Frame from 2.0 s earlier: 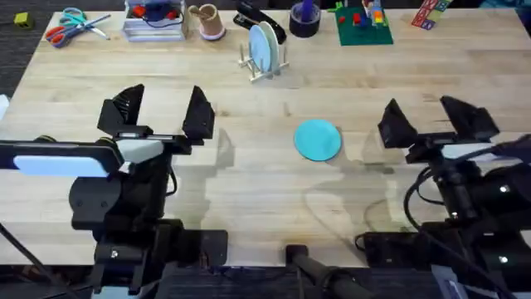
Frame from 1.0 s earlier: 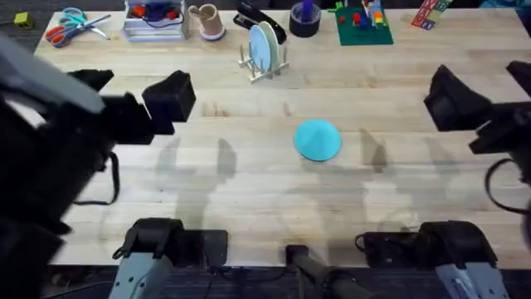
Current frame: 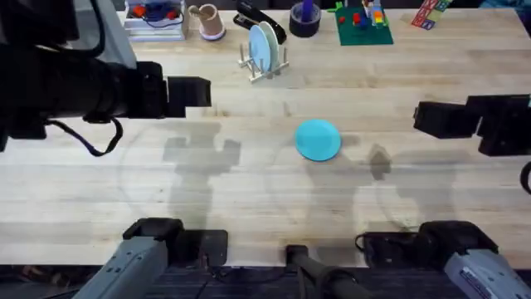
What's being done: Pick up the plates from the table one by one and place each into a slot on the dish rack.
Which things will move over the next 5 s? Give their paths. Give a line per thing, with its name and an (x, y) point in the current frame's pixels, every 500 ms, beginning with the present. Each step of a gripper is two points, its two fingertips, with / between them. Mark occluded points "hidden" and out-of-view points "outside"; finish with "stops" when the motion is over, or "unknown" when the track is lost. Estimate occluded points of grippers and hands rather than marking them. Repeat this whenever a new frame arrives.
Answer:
robot's left gripper: (147, 95)/(197, 94) (207, 99)/(207, 99) (251, 80)/(251, 80) (296, 104)/(296, 104) (309, 123)/(309, 123) (309, 130)/(309, 130) (307, 137)/(307, 136) (310, 140)/(310, 140) stops
robot's right gripper: (423, 111)/(479, 110) (423, 111)/(479, 111) (423, 111)/(479, 111) (423, 111)/(479, 111) (423, 111)/(479, 111) (423, 111)/(479, 111) (423, 111)/(479, 111) (423, 111)/(479, 111) (403, 115)/(450, 113) (362, 130)/(394, 132) (340, 130)/(361, 136)

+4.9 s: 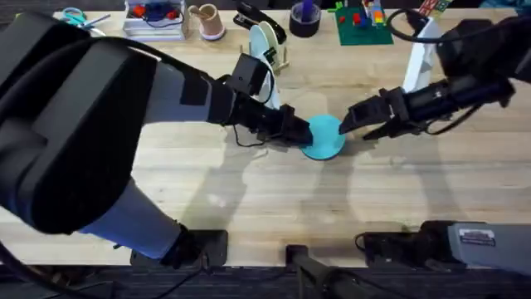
teal plate: (322, 137) (322, 137) (322, 137) (322, 137) (321, 136) (325, 135) (335, 122) (366, 85) (397, 59) (399, 53) (388, 32)
robot's left gripper: (310, 140)/(310, 140) (310, 140)/(310, 140) (310, 140)/(310, 140) (310, 140)/(310, 140) (310, 140)/(310, 140) (309, 140)/(309, 140) (298, 123)/(298, 123) (264, 121)/(264, 121) (227, 103)/(227, 103) (192, 85)/(243, 97) (191, 83)/(244, 95)
robot's right gripper: (342, 131)/(364, 137) (333, 127)/(351, 135) (323, 126)/(341, 131) (318, 131)/(334, 136) (327, 133)/(328, 133) (328, 134)/(328, 134) (342, 119)/(342, 119) (375, 82)/(375, 82) (406, 56)/(407, 56) (412, 49)/(412, 49) (390, 30)/(391, 30)

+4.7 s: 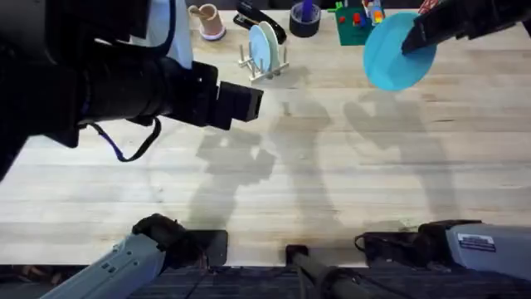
teal plate: (400, 51) (381, 23) (360, 0) (329, 0) (304, 0) (306, 0) (301, 0) (293, 0) (286, 4) (284, 12) (284, 19)
robot's right gripper: (409, 48)/(409, 48) (382, 13)/(382, 13) outside outside outside outside outside outside outside (290, 2)/(290, 2) (289, 12)/(289, 12)

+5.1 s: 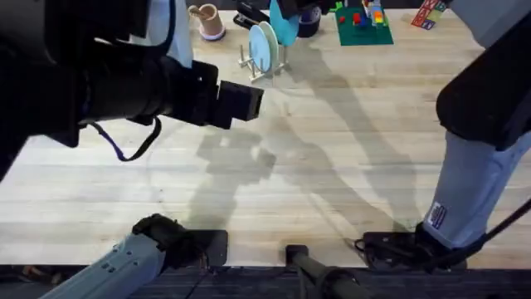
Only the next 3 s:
teal plate: (284, 20) (283, 24) (282, 29) (279, 42) stops
robot's right gripper: (290, 14)/(290, 14) (288, 27)/(288, 27) (287, 26)/(287, 26) (285, 27)/(289, 25) (284, 27)/(290, 25) (285, 18)/(316, 5) (300, 5)/outside

